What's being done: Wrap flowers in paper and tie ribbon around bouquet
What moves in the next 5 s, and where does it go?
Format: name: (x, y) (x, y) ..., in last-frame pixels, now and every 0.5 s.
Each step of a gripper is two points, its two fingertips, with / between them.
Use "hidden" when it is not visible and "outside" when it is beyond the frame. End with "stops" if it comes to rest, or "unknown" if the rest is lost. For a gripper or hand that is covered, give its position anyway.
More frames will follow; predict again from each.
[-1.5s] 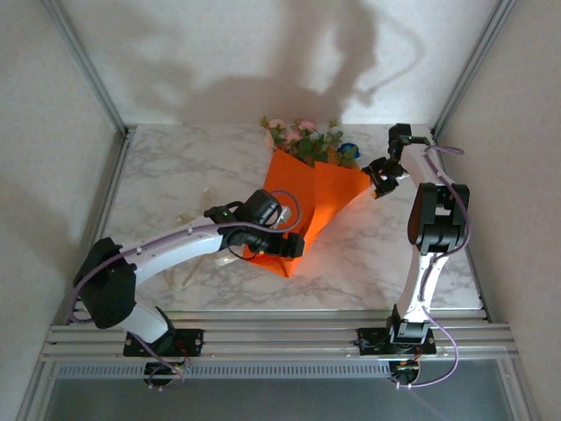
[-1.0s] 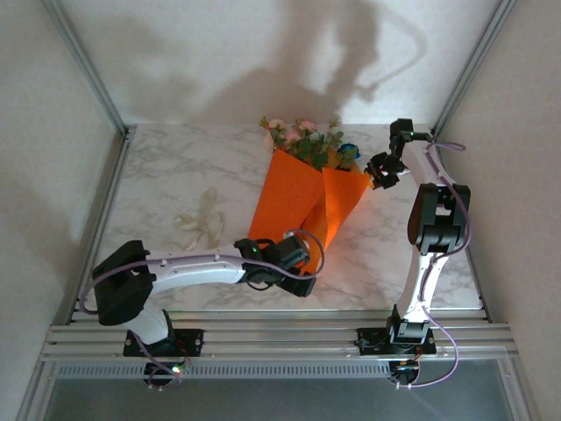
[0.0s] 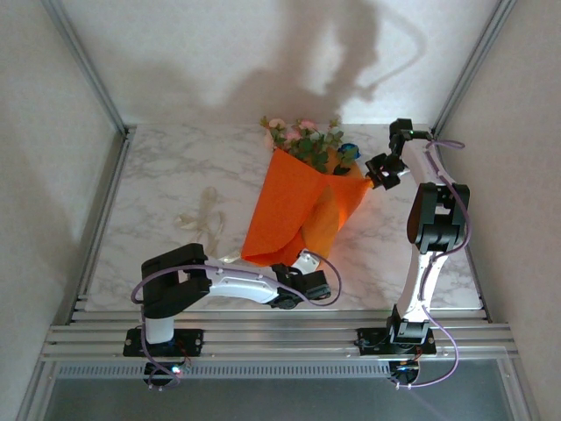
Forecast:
orange wrapping paper: (302, 211) (305, 213) (308, 214) (309, 214) (316, 218) (318, 218) (318, 218) (316, 216) (310, 212) (300, 210) (293, 206)
robot's left gripper: (291, 274)/(291, 274) (292, 275)/(292, 275) (300, 279)/(300, 279) (292, 285)/(292, 285) (292, 288)/(292, 288) (292, 289)/(292, 289) (292, 288)/(292, 288) (293, 286)/(293, 286) (291, 286)/(291, 286) (272, 285)/(272, 285) (269, 278)/(269, 278)
robot's right gripper: (370, 184)/(370, 185) (373, 181)/(373, 181) (373, 177)/(373, 178) (371, 176)/(385, 190) (377, 197)/(392, 214) (371, 188)/(381, 203) (366, 188)/(373, 198) (371, 183)/(371, 184) (372, 186)/(372, 186) (364, 169)/(379, 182) (380, 175)/(388, 183)

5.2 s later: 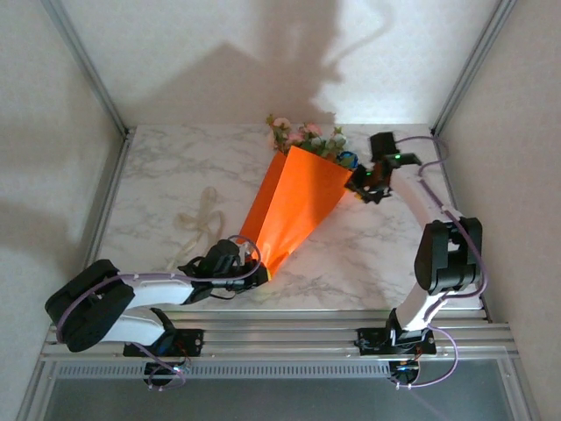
robot's left gripper: (269, 276)/(269, 276) (264, 269)/(267, 268) (244, 241)/(255, 237) (251, 244)/(258, 242) (245, 241)/(252, 241) (248, 240)/(255, 239) (251, 240)/(257, 240) (252, 240)/(258, 240) (259, 238)/(264, 237) stops
robot's right gripper: (349, 190)/(356, 195) (290, 208)/(297, 213) (289, 206)/(297, 211) (289, 200)/(301, 208) (302, 220)/(317, 233) (312, 213)/(320, 222) (332, 197)/(337, 208) (347, 190)/(347, 191) (349, 170)/(359, 186) (286, 235)/(296, 247) (289, 239)/(289, 240)

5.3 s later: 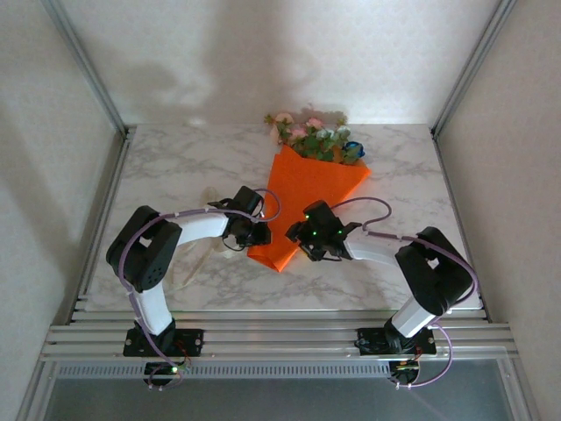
orange wrapping paper: (302, 202) (304, 200) (306, 200) (311, 200) (312, 199) (312, 198) (312, 194) (313, 189) (314, 186) (318, 185) (320, 184)
bunch of artificial flowers: (315, 147) (316, 146) (317, 147) (321, 147) (323, 147) (324, 146) (327, 145) (329, 145) (331, 145) (334, 145) (336, 145)
cream ribbon: (201, 239) (201, 239) (201, 239) (202, 240) (202, 240) (202, 240) (203, 241) (205, 243) (220, 247) (233, 251) (240, 253)
robot's left gripper: (265, 242)/(269, 242) (267, 242)/(270, 242) (267, 242)/(270, 242) (253, 223)/(269, 218) (222, 260)/(233, 245) (228, 257)/(234, 247) (228, 256)/(229, 255) (233, 256)/(233, 256) (278, 255)/(278, 255) (299, 259)/(311, 257) (263, 250)/(275, 247)
robot's right gripper: (289, 237)/(301, 249) (282, 257)/(283, 258) (282, 258)/(282, 258) (289, 258)/(289, 259) (293, 258)/(294, 259) (286, 252)/(295, 261) (286, 247)/(287, 248) (283, 233)/(283, 234) (284, 233)/(284, 233) (294, 235)/(294, 235) (289, 229)/(289, 230)

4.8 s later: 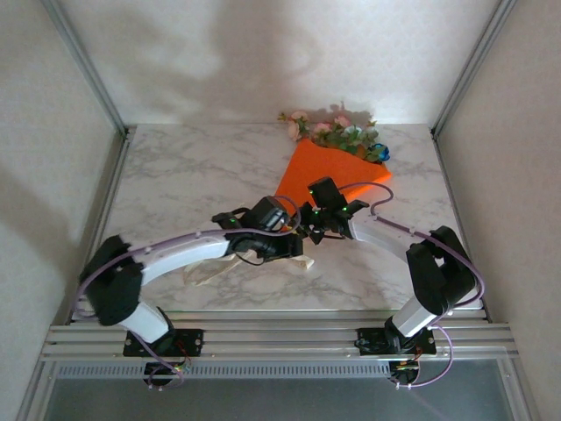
cream ribbon: (240, 253) (240, 253) (240, 253) (240, 253) (240, 253) (243, 248) (242, 244) (238, 239) stops
robot's left gripper: (287, 254)/(301, 252) (240, 269)/(256, 268) (232, 263)/(247, 264) (235, 251)/(249, 252) (223, 259)/(237, 260) (235, 259)/(235, 259) (232, 215)/(232, 215) (189, 181)/(189, 181) (195, 202)/(209, 192) (244, 253)/(249, 239) (259, 235)/(269, 214)

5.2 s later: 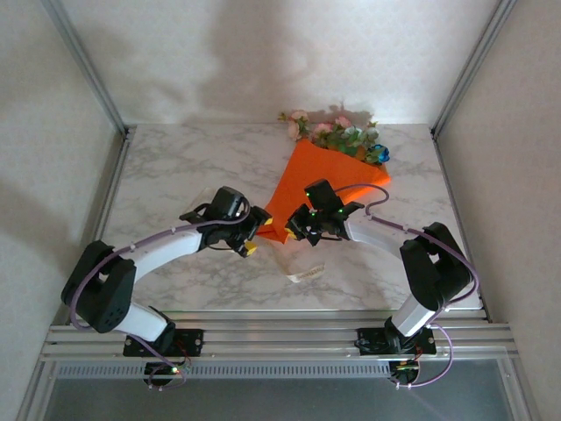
orange wrapping paper: (320, 184) (320, 185) (321, 186) (318, 190) (315, 194) (313, 192) (313, 191) (325, 210) (336, 221) stops
bunch of artificial flowers: (336, 145) (336, 145) (337, 146) (337, 147) (337, 148) (337, 147) (336, 147) (335, 154) (335, 158) stops
cream ribbon: (235, 237) (237, 236) (240, 235) (240, 235) (240, 235) (240, 235) (244, 234) (272, 233) (286, 233) stops
robot's left gripper: (256, 244)/(269, 222) (256, 214)/(273, 205) (263, 224)/(277, 218) (271, 222)/(271, 222) (262, 220)/(262, 220) (263, 214)/(263, 214) (263, 210)/(263, 210) (281, 235)/(281, 235) (296, 259)/(296, 258) (273, 240)/(288, 228) (219, 229)/(232, 218)
robot's right gripper: (287, 230)/(287, 231) (289, 233)/(289, 234) (289, 233)/(289, 233) (291, 235)/(291, 235) (300, 245)/(311, 257) (289, 272)/(297, 287) (307, 264)/(307, 264) (375, 251)/(375, 252) (389, 242)/(389, 243) (393, 232)/(393, 233) (399, 220)/(399, 220)

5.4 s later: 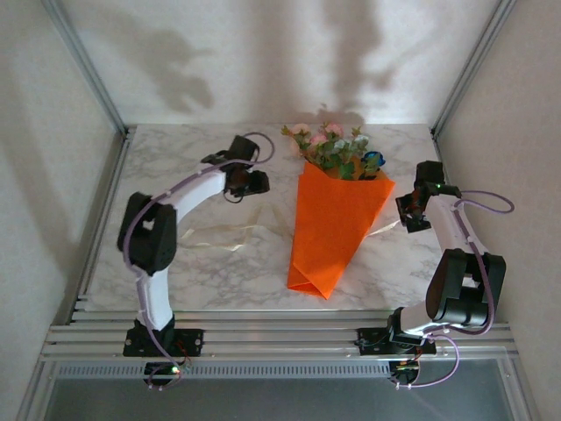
orange wrapping paper: (333, 224) (333, 224) (332, 224) (332, 224) (333, 224) (333, 224) (319, 225) (281, 232) (270, 232) (267, 230) (266, 229)
bunch of artificial flowers: (336, 160) (336, 160) (336, 160) (336, 160) (336, 160) (336, 160) (322, 157) (277, 160) (265, 161) stops
cream ribbon: (280, 230) (290, 220) (299, 210) (310, 204) (324, 213) (337, 223) (332, 224) (295, 226) (279, 218) (270, 207) (263, 198)
robot's left gripper: (249, 191)/(264, 188) (253, 208)/(266, 210) (240, 188)/(240, 188) (196, 113)/(196, 113) (253, 137)/(253, 137) (321, 203)/(321, 203) (296, 223)/(296, 223) (262, 236)/(262, 236) (232, 196)/(232, 196) (162, 151)/(162, 151) (156, 139)/(156, 139)
robot's right gripper: (405, 219)/(405, 219) (413, 210)/(413, 211) (426, 178)/(426, 179) (438, 166)/(438, 167) (417, 172)/(417, 173) (380, 234)/(380, 235) (351, 214)/(352, 214) (305, 213)/(305, 213) (339, 204)/(339, 204) (386, 169)/(386, 169) (420, 134)/(420, 135)

